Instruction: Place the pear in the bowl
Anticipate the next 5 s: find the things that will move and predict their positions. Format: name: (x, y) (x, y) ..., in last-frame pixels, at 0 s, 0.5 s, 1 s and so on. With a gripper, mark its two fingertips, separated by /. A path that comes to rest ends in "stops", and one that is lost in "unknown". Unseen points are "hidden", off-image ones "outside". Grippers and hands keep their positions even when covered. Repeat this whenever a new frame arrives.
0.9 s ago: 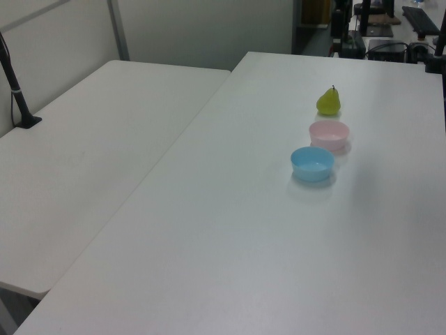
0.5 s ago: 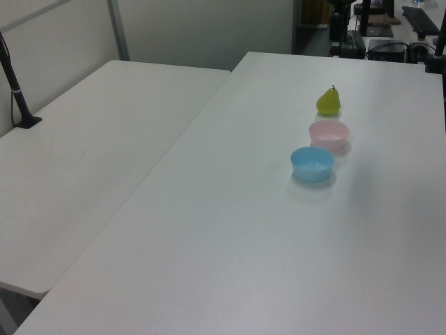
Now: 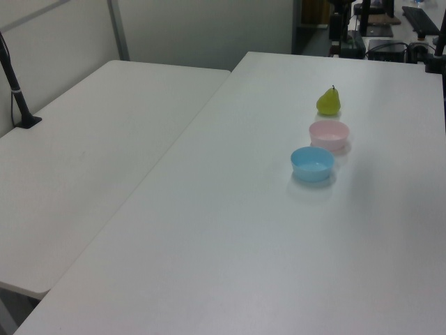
green pear: (329, 103) (329, 103) (329, 103) (329, 103) (329, 103) (330, 103) (330, 103) (334, 90) (335, 97) (333, 115) (330, 124)
gripper: (342, 40)/(336, 54) (340, 41)/(334, 54) (338, 51)/(333, 63) (334, 75)/(330, 88) (333, 89)/(330, 103) (330, 101)/(329, 111) (330, 101)/(329, 111) (336, 88)/(333, 98) (337, 95)/(332, 106) (336, 114)/(331, 126) (329, 121)/(325, 133)

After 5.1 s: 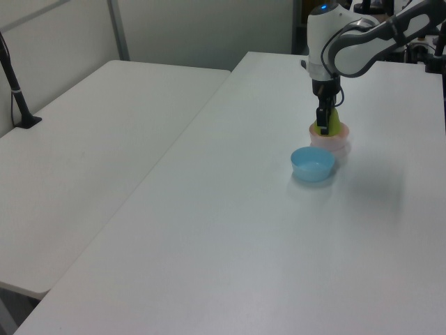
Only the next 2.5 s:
gripper: (329, 121)/(325, 134) (326, 127)/(322, 140) (328, 120)/(322, 136) (330, 87)/(323, 103) (325, 61)/(317, 75) (338, 43)/(329, 57)

